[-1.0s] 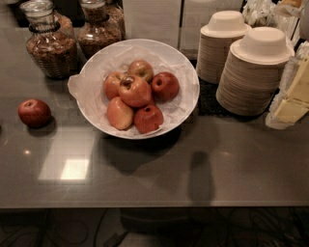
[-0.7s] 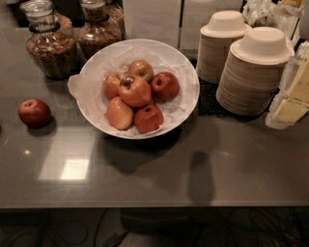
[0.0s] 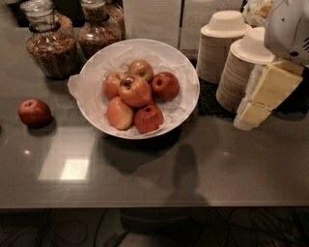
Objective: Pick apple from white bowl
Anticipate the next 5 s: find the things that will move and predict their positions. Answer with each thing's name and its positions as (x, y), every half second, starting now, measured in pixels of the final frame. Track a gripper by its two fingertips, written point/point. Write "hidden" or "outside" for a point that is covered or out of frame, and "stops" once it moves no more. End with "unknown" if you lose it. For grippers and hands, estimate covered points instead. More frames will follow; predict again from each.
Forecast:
robot gripper with yellow fingers: (241, 127)/(245, 17) (209, 130)/(211, 34) (184, 128)/(188, 37) (155, 124)/(160, 39) (138, 116)/(140, 34) (145, 121)/(147, 50) (141, 117)/(143, 55) (137, 106)/(137, 71) (137, 105)/(137, 74) (143, 123)/(143, 49) (139, 121)/(139, 46)

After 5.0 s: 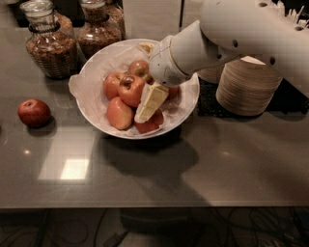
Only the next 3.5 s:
red-yellow apple: (134, 91) (134, 91) (134, 91) (133, 89) (134, 88) (134, 83) (133, 71) (133, 63)
robot gripper with yellow fingers: (139, 121)/(139, 46) (136, 118)/(135, 48) (133, 114)/(135, 53) (130, 107)/(129, 70) (129, 106)/(127, 72) (130, 102)/(128, 66) (131, 92)/(129, 53) (132, 85)/(129, 44)

